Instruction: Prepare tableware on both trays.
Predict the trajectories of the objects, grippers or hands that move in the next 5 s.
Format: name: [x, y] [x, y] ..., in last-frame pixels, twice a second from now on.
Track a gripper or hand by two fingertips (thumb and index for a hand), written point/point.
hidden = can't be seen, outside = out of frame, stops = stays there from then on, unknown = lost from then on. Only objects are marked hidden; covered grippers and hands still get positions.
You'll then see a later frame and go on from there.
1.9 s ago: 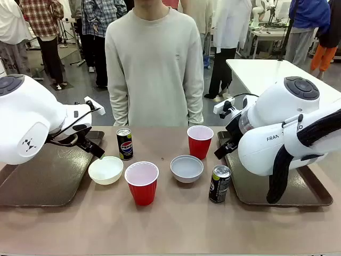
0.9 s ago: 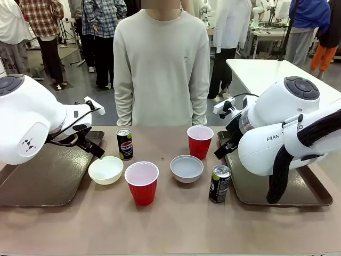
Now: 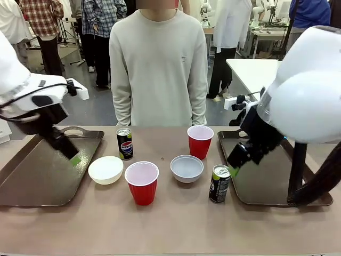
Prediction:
black Pepsi can: [125, 144] [125, 144] [125, 144] [125, 144] [125, 144] [125, 144] [125, 144] [124, 144] [142, 104] [162, 69] [190, 73]
left gripper: [75, 161]/[78, 163] [62, 175]/[65, 177] [26, 157]/[24, 152] [4, 146]/[0, 138] outside outside outside [3, 127]/[31, 119] [36, 124]/[69, 128] [48, 127]/[82, 133] [57, 137]/[89, 142]
right gripper: [231, 174]/[246, 171] [232, 188]/[250, 185] [297, 171]/[288, 180] [337, 155]/[316, 174] [340, 142]/[328, 164] [330, 136]/[322, 154] stops
hand on the right: outside outside outside outside outside [175, 112]/[174, 118] [140, 129]/[138, 141] [129, 134]/[119, 146] [144, 99]/[134, 111] [166, 65]/[153, 71] [191, 66]/[181, 66]

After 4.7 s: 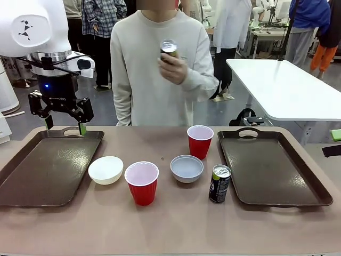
black Pepsi can: [169, 56] [204, 85] [239, 114] [266, 137] stops
white bowl: [106, 170] [106, 170] [106, 170] [106, 170] [109, 170] [111, 170] [102, 167] [52, 151] [28, 154] [30, 160] [26, 168]
red plastic cup: [142, 182] [142, 182] [142, 182] [142, 182] [142, 182] [142, 182] [142, 182] [142, 182] [142, 182] [142, 180] [122, 171]
left gripper: [50, 129]/[83, 134] [62, 143]/[92, 147] [74, 158]/[101, 160] [85, 170]/[108, 171] [90, 171]/[106, 171] [94, 171]/[102, 171] [84, 167]/[87, 168] [29, 151]/[33, 152] [5, 155]/[9, 156] [8, 160]/[12, 161] outside
hand on the left: outside outside outside outside outside outside outside [133, 114]/[133, 118] [150, 146]/[129, 164] [157, 167]/[130, 193] [134, 157]/[113, 179]
hand on the right: [175, 53]/[161, 55] [203, 74]/[195, 74] [230, 95]/[229, 93] [253, 113]/[256, 108] outside outside outside outside outside outside outside

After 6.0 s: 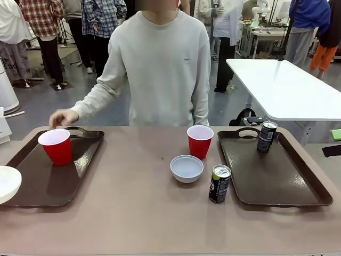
white bowl: [0, 185] [19, 178] [46, 173] [54, 172] stops
red plastic cup: [200, 142] [200, 142] [200, 142] [200, 142] [200, 142] [200, 142] [200, 142] [200, 142] [200, 142] [195, 136] [174, 105]
left gripper: outside outside [25, 173]/[29, 173] [33, 172]/[40, 172] [25, 170]/[41, 170] [10, 164]/[25, 162] [0, 159]/[11, 155] outside [11, 152]/[14, 130] [14, 153]/[19, 132] [14, 154]/[19, 132]
right gripper: [331, 135]/[323, 152] [331, 135]/[323, 152] [331, 135]/[323, 152] [331, 135]/[323, 152] [331, 135]/[323, 152] [331, 135]/[323, 152] [331, 135]/[323, 152] [333, 135]/[326, 151] [327, 132]/[333, 144] [279, 123]/[303, 128] [236, 118]/[260, 120]
hand on the left: [62, 126]/[52, 128] [82, 127]/[76, 126] outside outside outside outside outside outside outside outside outside
hand on the right: outside outside outside outside outside outside outside [189, 112]/[195, 120] [192, 134]/[213, 146] [187, 128]/[201, 141] [176, 99]/[170, 118]

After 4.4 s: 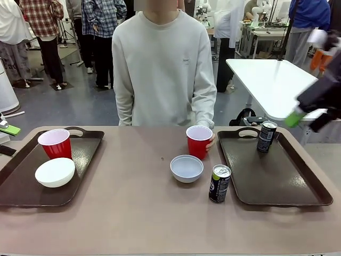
red plastic cup: [199, 142] [178, 111] [152, 53] [154, 54] [166, 95] [242, 139] stops
right gripper: [287, 124]/[311, 129] [244, 119]/[269, 121] [225, 118]/[250, 121] [226, 128]/[252, 127] [221, 138]/[248, 134] [278, 160]/[306, 158] [272, 159]/[299, 156] [222, 150]/[250, 143] [211, 146]/[238, 141] [202, 147]/[229, 142] [197, 154]/[222, 148]
hand on the right: [190, 134]/[207, 146] [178, 105]/[176, 123] [168, 50]/[137, 61] [170, 54]/[138, 61] [173, 87]/[166, 92] [227, 132]/[255, 137] [224, 133]/[250, 133] outside outside outside outside

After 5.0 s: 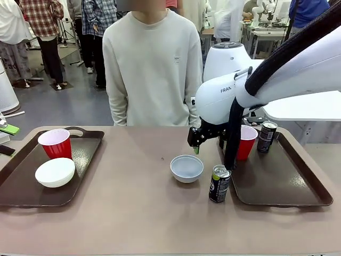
blue-grey bowl: [187, 169] [187, 169] [187, 169] [187, 169] [186, 165] [202, 156] [241, 157] [264, 169] [265, 168] [271, 164] [267, 175]
black Pepsi can: [220, 183] [220, 183] [220, 183] [220, 183] [220, 183] [220, 183] [220, 183] [210, 164] [167, 123] [82, 122] [77, 136]
right gripper: [197, 154]/[222, 148] [192, 157]/[217, 152] [188, 161]/[212, 156] [192, 163]/[205, 161] [197, 162]/[202, 161] [217, 152]/[220, 151] [258, 152]/[262, 152] [282, 165]/[286, 166] [282, 164]/[287, 165] [287, 162]/[291, 163] [282, 172]/[285, 173]
hand on the left: outside outside [160, 113]/[161, 120] [174, 92]/[179, 99] [178, 90]/[184, 97] [192, 126]/[191, 138] [217, 164]/[211, 184] [211, 148]/[215, 166] [165, 109]/[170, 120] [88, 113]/[73, 118] [82, 130]/[66, 125]

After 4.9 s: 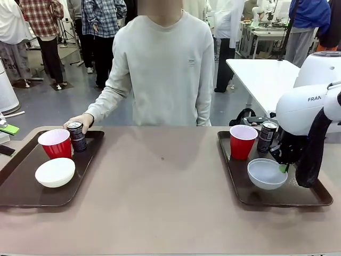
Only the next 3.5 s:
blue-grey bowl: [267, 174] [267, 177] [267, 181] stops
right gripper: [282, 172]/[286, 172] [281, 175]/[285, 175] [275, 175]/[289, 174] [283, 162]/[307, 161] [286, 157]/[315, 155] [285, 156]/[316, 155] [282, 156]/[312, 156] [300, 141]/[315, 159]
hand on the left: [84, 132]/[65, 127] [75, 118]/[68, 117] outside outside outside outside outside outside

